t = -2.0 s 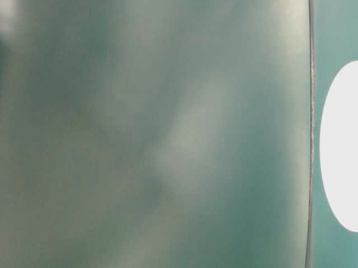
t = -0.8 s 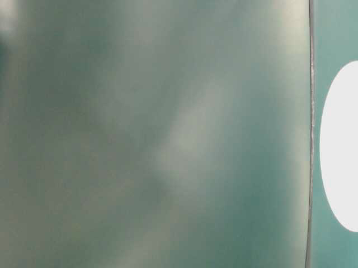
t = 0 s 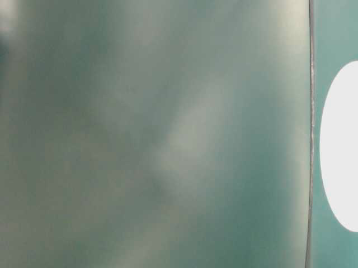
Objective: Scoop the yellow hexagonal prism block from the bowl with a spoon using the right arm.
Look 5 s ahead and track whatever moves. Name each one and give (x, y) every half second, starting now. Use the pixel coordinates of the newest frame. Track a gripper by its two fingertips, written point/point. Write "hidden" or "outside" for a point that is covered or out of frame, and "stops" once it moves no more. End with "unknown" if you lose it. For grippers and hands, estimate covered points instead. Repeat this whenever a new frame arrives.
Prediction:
red spoon: hidden hidden hidden hidden hidden hidden hidden hidden hidden (329, 39) (300, 55)
robot's right gripper: outside outside outside outside outside outside outside outside outside outside (259, 12)/(260, 27)

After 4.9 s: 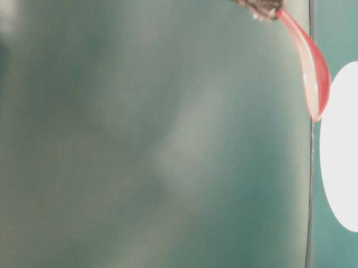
red spoon: (307, 55) (276, 58) (303, 72) (314, 83) (321, 80) (325, 85) (325, 101) (326, 117) (330, 120) (336, 112) (342, 105)
robot's right gripper: (268, 1)/(267, 19) (239, 39)/(243, 46) (269, 61)/(269, 66) (281, 80)/(280, 81) (309, 78)/(305, 79) (331, 96)/(324, 94) (334, 116)/(326, 112) (324, 134)/(317, 128) (320, 140)/(314, 133) (332, 137)/(324, 131) (351, 137)/(341, 130)

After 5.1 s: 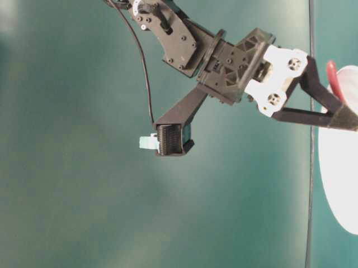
red spoon: (343, 103) (333, 105) (290, 127) (299, 94) (311, 73) (316, 74) (319, 77) (318, 78) (320, 92) (320, 109) (322, 121)
robot's right gripper: (353, 136)/(342, 129) (344, 130)/(334, 125) (263, 108)/(265, 105) (276, 67)/(281, 59) (277, 58)/(276, 50) (297, 68)/(291, 59) (314, 79)/(306, 70) (334, 89)/(323, 79) (338, 115)/(328, 104) (334, 137)/(325, 124) (331, 149)/(322, 135)

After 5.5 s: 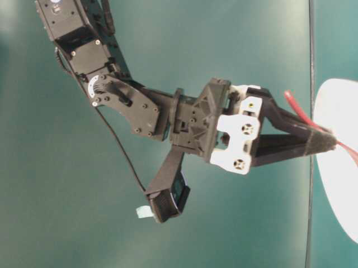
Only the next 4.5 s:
red spoon: (324, 132) (327, 128) (329, 134) (332, 143) (332, 141) (330, 166) (319, 158) (316, 149) (270, 130) (210, 113)
yellow hexagonal block: hidden hidden hidden (357, 206) (357, 209) (339, 207) (323, 195) (318, 187) (270, 168) (208, 151)
white bowl: (339, 155) (340, 154) (340, 154) (339, 156) (338, 157) (341, 150) (341, 147) stops
robot's right gripper: (329, 159)/(321, 144) (331, 155)/(324, 140) (333, 153)/(327, 138) (328, 162)/(323, 146) (331, 164)/(325, 148) (309, 155)/(307, 142) (304, 140)/(303, 129) (304, 133)/(303, 123) (259, 113)/(264, 107) (182, 83)/(195, 81)

